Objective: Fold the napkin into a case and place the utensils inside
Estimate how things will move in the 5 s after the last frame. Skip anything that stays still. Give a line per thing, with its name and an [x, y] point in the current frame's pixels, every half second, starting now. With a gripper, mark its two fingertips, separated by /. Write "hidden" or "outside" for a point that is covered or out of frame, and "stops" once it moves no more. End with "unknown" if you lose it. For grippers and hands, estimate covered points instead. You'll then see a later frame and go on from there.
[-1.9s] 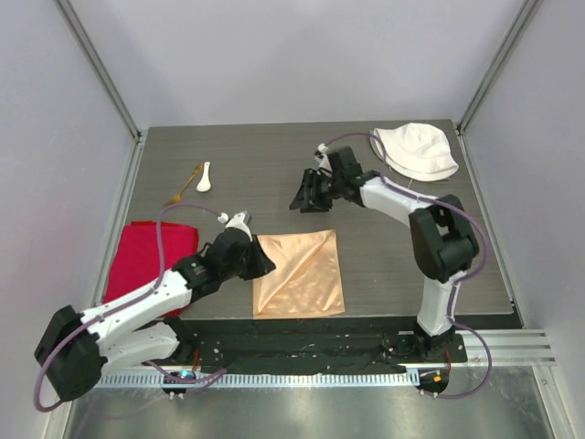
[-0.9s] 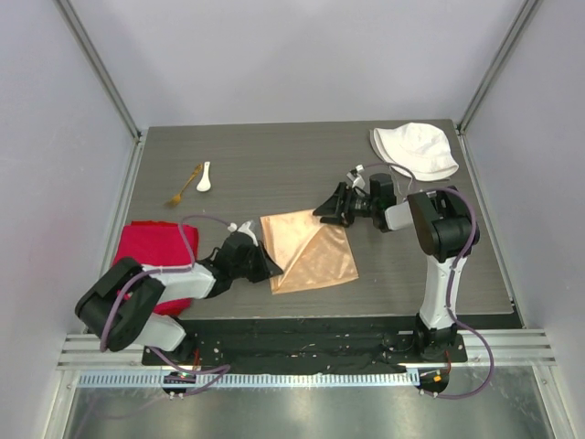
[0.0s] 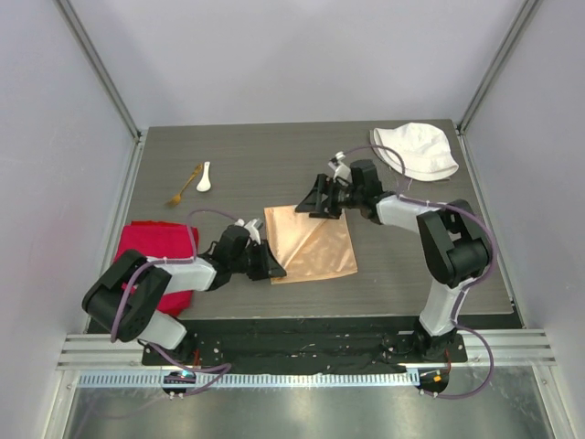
robot's left gripper: [283, 273]/[286, 272] [280, 279]/[283, 278] [284, 277]/[286, 276] [274, 268]/[284, 266] [257, 224]/[270, 220] [255, 219]/[270, 215] [258, 215]/[271, 213] [259, 210]/[270, 209] [271, 202]/[272, 202] [267, 210]/[270, 210] [268, 212]/[269, 212]
robot's right gripper: [296, 211]/[309, 216] [299, 228]/[309, 235] [319, 200]/[326, 208] [332, 184]/[344, 194] [320, 219]/[335, 223] [320, 248]/[327, 250] [319, 247]/[324, 249] stops

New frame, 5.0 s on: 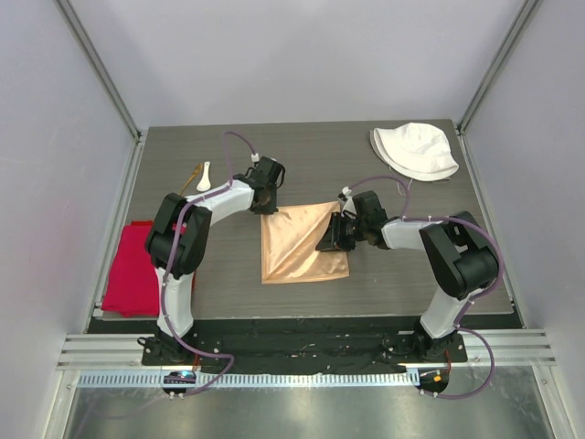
peach napkin: [303, 243] [303, 242] [301, 241] [304, 234] [309, 233] [308, 234] [307, 236] stops
robot's left gripper: [268, 212]/[269, 212] [266, 206]/[266, 206] [261, 207]/[261, 207] [258, 214]/[258, 214] [256, 217]/[256, 217] [256, 219]/[256, 219] [257, 220]/[258, 220] [257, 220]/[259, 220] [245, 221]/[259, 216] [241, 232]/[257, 222] [249, 229]/[260, 220]
robot's right gripper: [316, 248]/[320, 249] [316, 249]/[320, 250] [316, 246]/[319, 247] [320, 235]/[325, 235] [302, 241]/[322, 235] [279, 255]/[297, 243] [285, 278]/[296, 268] [289, 281]/[296, 273] [289, 277]/[290, 276] stops

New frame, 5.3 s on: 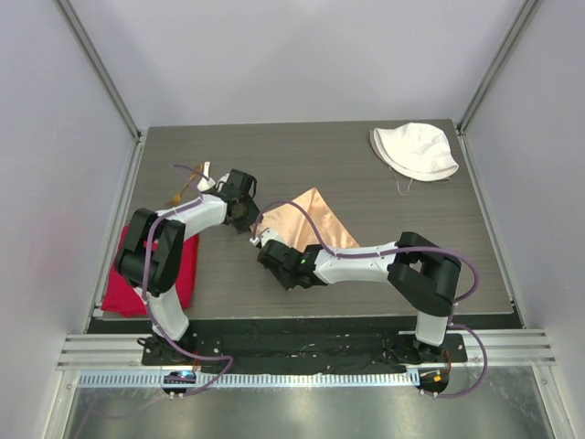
peach napkin: [304, 239] [304, 238] [296, 239] [249, 244] [202, 249] [206, 251] [248, 258] [262, 251] stops
robot's left gripper: [249, 228]/[258, 221] [251, 222]/[253, 221] [250, 222]/[250, 222] [237, 215]/[237, 215] [182, 191]/[182, 191] [232, 187]/[232, 187] [283, 207]/[283, 207] [291, 194]/[301, 192] [293, 181]/[303, 180] [292, 204]/[300, 204] [292, 211]/[298, 211]
robot's right gripper: [287, 278]/[288, 277] [286, 279]/[286, 279] [285, 280]/[286, 280] [268, 285]/[268, 285] [201, 280]/[201, 280] [236, 267]/[236, 267] [280, 274]/[280, 274] [299, 277]/[311, 278] [317, 242]/[324, 244] [306, 268]/[306, 268] [308, 269]/[308, 269]

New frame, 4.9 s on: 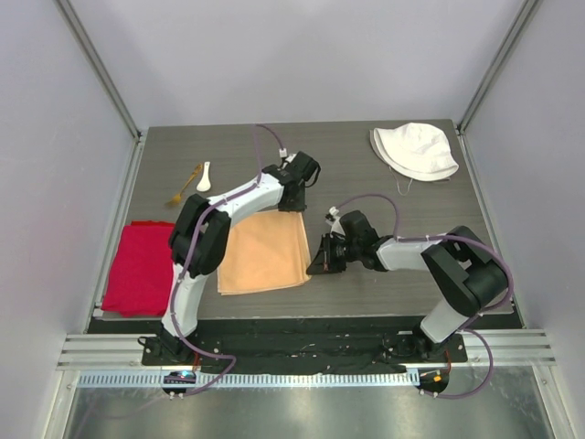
peach napkin: [262, 252] [262, 252] [262, 252] [263, 254] [264, 254] [265, 253] [266, 253] [268, 251] [271, 249] [274, 247] [275, 246]
robot's left gripper: [291, 210]/[298, 210] [292, 210]/[299, 211] [293, 212]/[294, 212] [293, 211]/[293, 211] [294, 205]/[294, 205] [294, 205]/[294, 205] [295, 205]/[295, 205] [301, 201]/[301, 201] [307, 209]/[307, 209] [313, 212]/[313, 212] [306, 214]/[320, 216]

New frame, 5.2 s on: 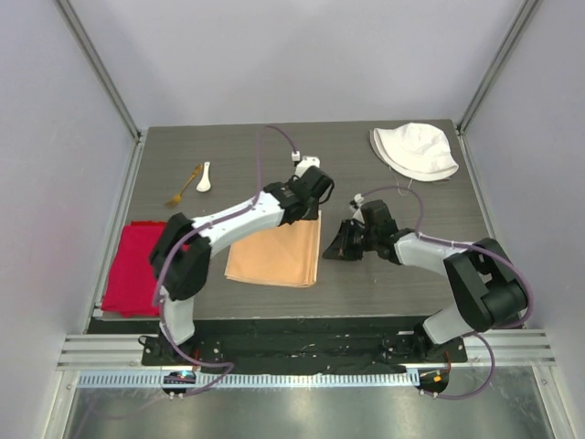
robot's left gripper: [302, 211]/[311, 212] [305, 260]/[320, 263] [308, 263]/[316, 265] [305, 271]/[315, 274] [304, 278]/[313, 280] [314, 276]/[314, 276] [311, 262]/[328, 269] [256, 221]/[272, 217] [254, 224]/[266, 217] [259, 227]/[271, 220] [261, 227]/[271, 221]
robot's right gripper: [324, 255]/[326, 255] [314, 218]/[327, 222] [318, 217]/[323, 219] [316, 216]/[320, 218] [313, 219]/[318, 221] [307, 217]/[307, 217] [305, 201]/[314, 203] [300, 247]/[306, 246] [323, 279]/[323, 279] [314, 265]/[314, 264] [309, 273]/[309, 273]

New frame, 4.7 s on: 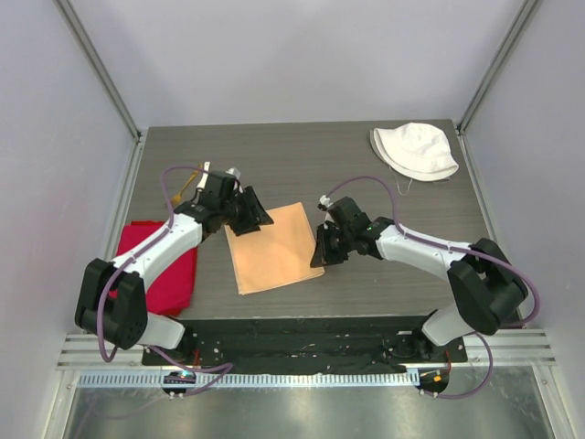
peach napkin: [273, 249] [274, 245] [291, 228] [292, 228] [294, 232] [295, 236] [293, 237] [293, 237] [291, 242] [284, 257] [275, 268]
robot's left gripper: [260, 227]/[272, 221] [261, 227]/[271, 222] [263, 227]/[273, 222] [257, 231]/[263, 229] [258, 239]/[263, 238] [251, 247]/[264, 243] [218, 232]/[233, 223] [214, 239]/[229, 230] [213, 242]/[229, 233] [211, 258]/[228, 247] [211, 262]/[228, 250]
robot's right gripper: [312, 266]/[312, 265] [318, 265]/[318, 265] [333, 207]/[337, 207] [294, 266]/[297, 266] [309, 274]/[312, 274] [296, 251]/[309, 245] [291, 272]/[296, 253] [291, 275]/[293, 259] [283, 270]/[284, 269] [272, 289]/[272, 289] [257, 285]/[257, 285]

